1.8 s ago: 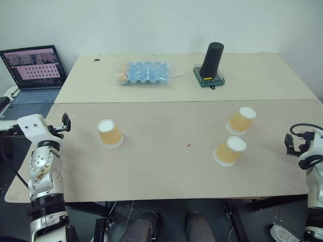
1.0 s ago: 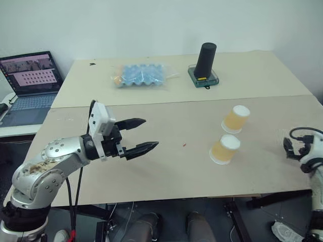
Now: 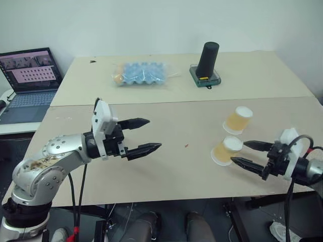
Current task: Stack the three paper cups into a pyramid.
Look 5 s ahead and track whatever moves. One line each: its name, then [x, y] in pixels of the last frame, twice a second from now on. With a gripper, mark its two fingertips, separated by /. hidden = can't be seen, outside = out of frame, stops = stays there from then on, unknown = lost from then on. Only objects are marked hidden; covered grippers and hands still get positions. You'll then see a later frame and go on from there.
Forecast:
yellow paper cup: [226, 151] [226, 150] [225, 149] [202, 123] [188, 129] [173, 136] [165, 140] [165, 140] [165, 140] [162, 140] [161, 140]
yellow paper cup: [237, 120] [237, 120] [237, 120] [235, 119] [233, 119] [232, 119] [231, 118] [230, 118] [231, 118] [229, 118] [228, 117]
left black two-finger gripper: [162, 144]/[150, 121] [162, 140]/[149, 118] [162, 140]/[149, 118] [157, 144]/[143, 122] [151, 145]/[137, 124] [144, 147]/[131, 126] [143, 147]/[130, 126] [149, 144]/[136, 123] stops
right black two-finger gripper: [231, 158]/[243, 143] [222, 149]/[236, 135] [221, 146]/[233, 134] [199, 121]/[210, 106] [184, 129]/[194, 112] [170, 137]/[177, 119] [177, 145]/[185, 128] [215, 142]/[232, 132] [228, 111]/[248, 108] [224, 113]/[245, 109] [222, 109]/[243, 106]

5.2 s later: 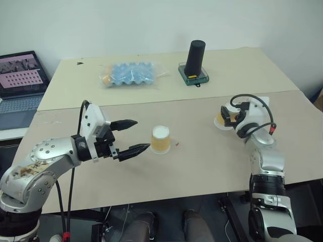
yellow paper cup: [227, 116] [228, 116] [219, 94] [195, 134] [188, 134] [184, 135] [182, 135] [186, 135] [187, 135] [190, 135] [187, 134]
left black two-finger gripper: [150, 144]/[138, 122] [149, 143]/[137, 121] [150, 143]/[137, 122] [151, 143]/[138, 121] [150, 143]/[137, 121] [150, 142]/[137, 121] [150, 141]/[136, 120] [150, 141]/[136, 120] [150, 141]/[136, 120] [130, 110]/[106, 101] [135, 95]/[110, 84]
right black two-finger gripper: [222, 106]/[242, 103] [224, 107]/[240, 104] [214, 88]/[233, 78] [189, 132]/[198, 117] [182, 133]/[189, 119] [178, 134]/[185, 119] [175, 135]/[182, 120] [183, 135]/[191, 119] [194, 136]/[202, 118] [236, 122]/[256, 112] [202, 122]/[220, 113]

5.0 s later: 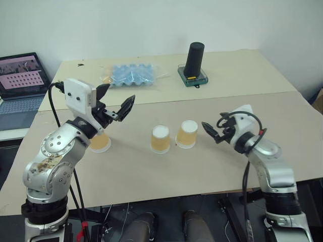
yellow paper cup: [187, 134] [186, 134] [182, 135] [179, 136] [178, 136] [182, 137] [187, 138] stops
yellow paper cup: [98, 139] [97, 139] [97, 139] [96, 140] [95, 140] [100, 138] [104, 136] [103, 137] stops
left black two-finger gripper: [135, 95]/[110, 84] [133, 93]/[108, 82] [132, 88]/[107, 77] [129, 86]/[102, 76] [123, 85]/[95, 77] [100, 118]/[72, 122] [101, 120]/[73, 123] [107, 121]/[80, 119] [104, 122]/[78, 120] [106, 121]/[81, 119] [106, 120]/[82, 117]
right black two-finger gripper: [202, 122]/[220, 113] [201, 121]/[219, 113] [193, 125]/[209, 117] [198, 126]/[215, 117] [212, 124]/[231, 115] [198, 156]/[202, 128] [205, 155]/[211, 134] [207, 154]/[213, 133] [208, 152]/[214, 132] [209, 151]/[216, 130] [210, 150]/[217, 130]

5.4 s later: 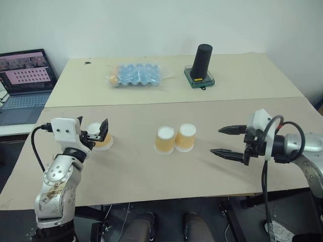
yellow paper cup: [100, 136] [101, 136] [101, 136] [103, 127] [125, 95] [186, 96] [182, 106] [175, 116] [175, 120] [174, 120] [174, 122]
left black two-finger gripper: [107, 118]/[82, 116] [106, 126]/[82, 124] [111, 128]/[88, 126] [111, 118]/[91, 118] [134, 89]/[114, 84] [197, 92]/[186, 77] [193, 105]/[183, 86] [186, 115]/[177, 96] [186, 120]/[178, 101] [185, 117]/[179, 99] [179, 99]/[170, 83]
right black two-finger gripper: [210, 150]/[218, 131] [210, 150]/[218, 131] [210, 151]/[219, 132] [210, 151]/[220, 132] [211, 147]/[222, 130] [212, 145]/[228, 130] [211, 143]/[228, 129] [208, 142]/[224, 128] stops

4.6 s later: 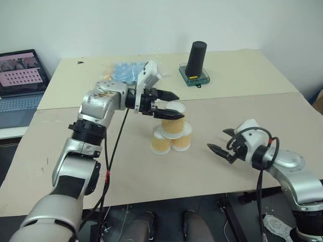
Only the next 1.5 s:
left black two-finger gripper: [185, 116]/[180, 98] [178, 95]/[168, 80] [107, 81]/[82, 82] [65, 110]/[38, 114]
right black two-finger gripper: [207, 144]/[223, 131] [206, 142]/[222, 129] [216, 135]/[234, 124] [233, 119]/[254, 120]

